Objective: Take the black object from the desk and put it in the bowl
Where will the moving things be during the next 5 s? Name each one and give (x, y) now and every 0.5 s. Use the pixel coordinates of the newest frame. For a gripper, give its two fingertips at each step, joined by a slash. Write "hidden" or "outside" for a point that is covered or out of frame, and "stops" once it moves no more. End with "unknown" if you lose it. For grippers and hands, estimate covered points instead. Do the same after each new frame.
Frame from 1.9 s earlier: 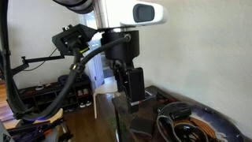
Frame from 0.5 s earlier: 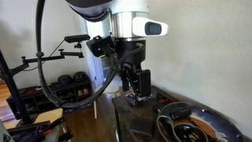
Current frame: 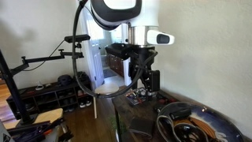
gripper: (149, 101)/(135, 90) (155, 98)/(141, 88) (155, 98)/(141, 89) (156, 96)/(142, 88) (161, 96)/(147, 90) (165, 97)/(151, 91) (164, 98)/(150, 92) (168, 99)/(153, 94) (170, 100)/(155, 96) (168, 101)/(154, 96) (168, 102)/(155, 98)

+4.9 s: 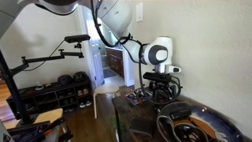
black object with red trim: (161, 106) (161, 106) (161, 106) (161, 106) (161, 106) (161, 106) (161, 105) (164, 100) (170, 97) (182, 103) (190, 111)
gripper: (168, 102)/(155, 98) (168, 102)/(154, 97) (166, 102)/(152, 97) (167, 103)/(153, 99) (167, 105)/(155, 101) (164, 106)/(157, 104) (164, 104)/(157, 102) (165, 99)/(158, 97) (174, 98)/(167, 95) (189, 104)/(180, 101) (199, 114)/(188, 110)

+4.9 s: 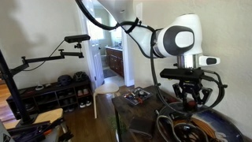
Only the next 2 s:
black object with red trim: (190, 110) (191, 113) (192, 115) (193, 118) (194, 118)
gripper: (197, 112)/(187, 108) (202, 118)/(191, 114) (202, 116)/(192, 113) (202, 115)/(186, 110) (198, 108)/(179, 102)

